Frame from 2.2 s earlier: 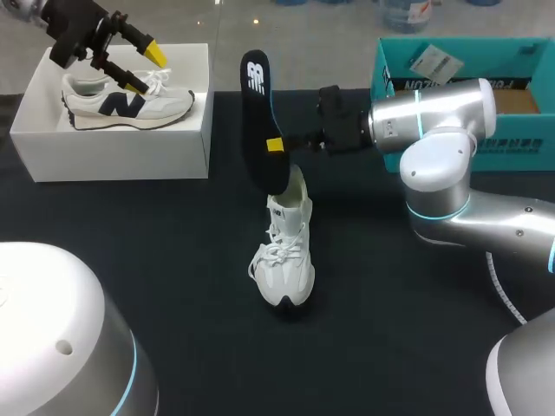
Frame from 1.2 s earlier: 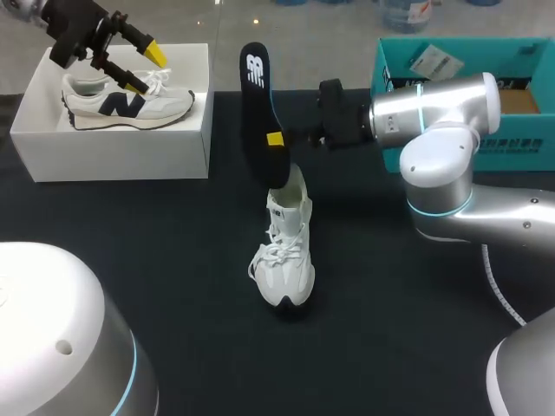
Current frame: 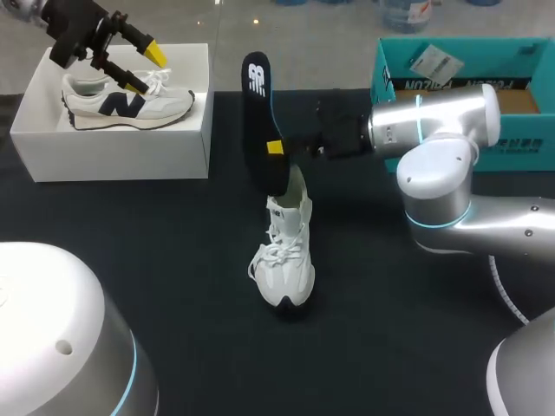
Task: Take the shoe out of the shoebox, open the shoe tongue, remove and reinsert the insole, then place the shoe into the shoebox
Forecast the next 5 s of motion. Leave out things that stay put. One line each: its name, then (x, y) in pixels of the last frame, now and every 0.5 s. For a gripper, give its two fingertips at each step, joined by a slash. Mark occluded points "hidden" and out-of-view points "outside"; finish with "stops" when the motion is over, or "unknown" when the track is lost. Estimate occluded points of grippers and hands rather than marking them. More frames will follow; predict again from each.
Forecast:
black insole: (264, 127) (274, 129) (284, 131) (294, 128) (299, 128) (292, 113) (284, 117) (285, 124) (287, 144) (287, 159) (286, 170)
robot's right gripper: (267, 149)/(268, 148) (293, 140)/(294, 140) (295, 162)/(296, 162) (301, 146)/(302, 145) (303, 156)/(304, 155) (297, 134)/(297, 134) (289, 139)/(289, 139) (288, 147)/(288, 146) (291, 165)/(292, 164) (290, 180)/(290, 180) (288, 186)/(289, 185)

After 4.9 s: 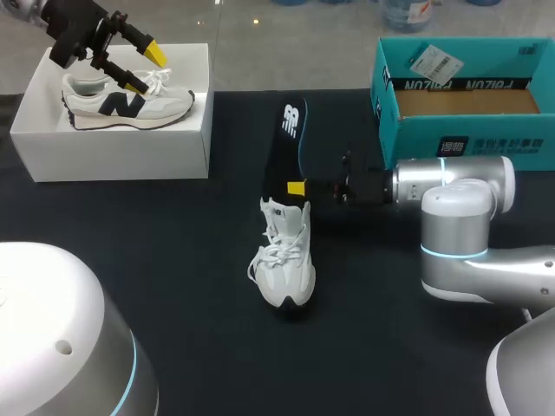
black insole: (285, 170) (288, 168) (285, 176) (284, 189) (286, 188) (285, 197) (283, 211) (282, 214) (281, 222) (280, 227) (281, 228)
robot's right gripper: (288, 189)/(288, 188) (287, 172)/(290, 168) (289, 175)/(289, 175) (287, 190)/(287, 189) (287, 173)/(291, 169) (288, 179)/(289, 179) (285, 195)/(285, 194) (284, 176)/(287, 172) (281, 188)/(281, 188) (280, 198)/(282, 196) (281, 180)/(284, 177)

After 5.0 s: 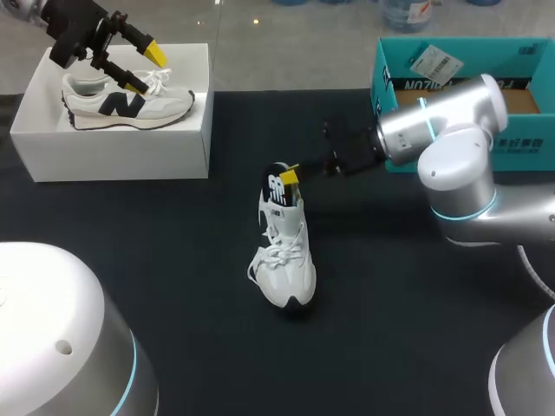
black insole: (281, 228) (281, 233) (280, 241) stops
robot's right gripper: (281, 180)/(284, 177) (282, 187)/(282, 187) (281, 201)/(281, 200) (276, 196)/(282, 190) (275, 193)/(281, 187) (276, 193)/(276, 192) (271, 194)/(275, 191) (265, 186)/(278, 173) (265, 175)/(281, 170) (275, 168)/(276, 168) (281, 172)/(281, 172)

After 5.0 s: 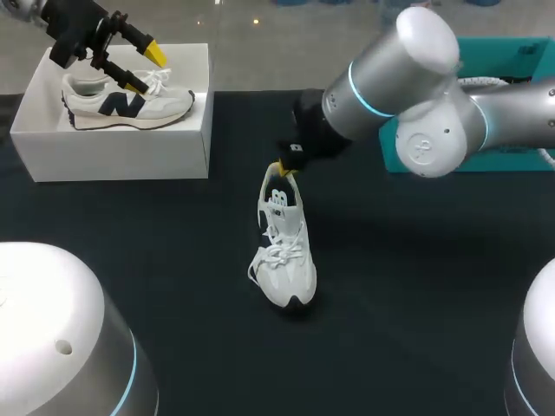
robot's right gripper: (281, 172)/(281, 172) (281, 172)/(281, 172) (279, 196)/(279, 196) (281, 215)/(281, 215) (279, 205)/(279, 205) (286, 209)/(286, 209) (276, 207)/(276, 207) (282, 203)/(282, 203) (277, 208)/(277, 208) (281, 224)/(281, 224) (276, 209)/(276, 209)

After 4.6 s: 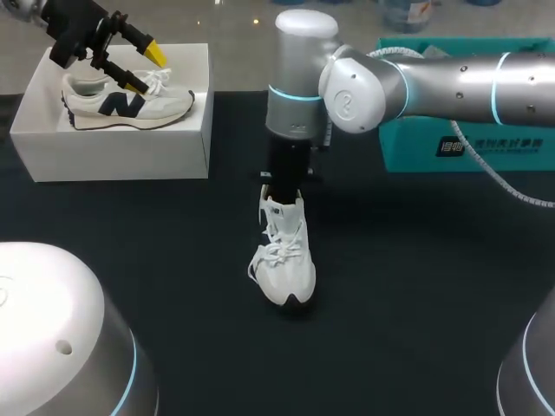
robot's right gripper: (280, 222)/(280, 222) (277, 209)/(277, 209) (277, 216)/(283, 216) (262, 218)/(300, 218) (258, 220)/(302, 220) (249, 221)/(295, 223) (264, 222)/(285, 223) (283, 224)/(283, 224) (284, 219)/(284, 219) (286, 221)/(286, 221) (282, 201)/(282, 201)

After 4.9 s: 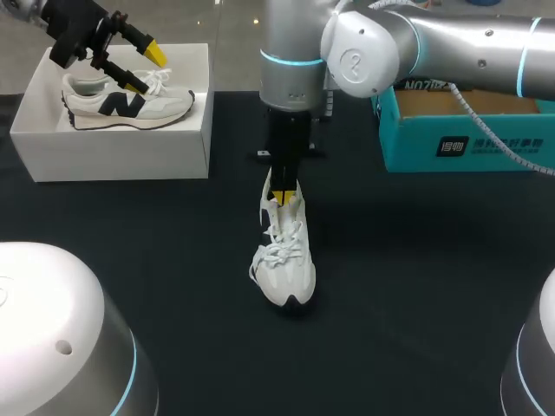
white sneaker: (284, 238) (284, 238) (284, 238) (284, 238) (284, 238) (284, 238) (284, 238) (287, 224) (291, 209) (295, 190) (303, 150)
robot's right gripper: (281, 204)/(281, 204) (280, 201)/(280, 201) (281, 190)/(281, 190) (283, 183)/(283, 183) (291, 160)/(291, 160) (281, 167)/(281, 149) (284, 179)/(282, 154) (286, 190)/(285, 167) (283, 182)/(284, 178) (289, 135)/(289, 131) (303, 77)/(303, 73)

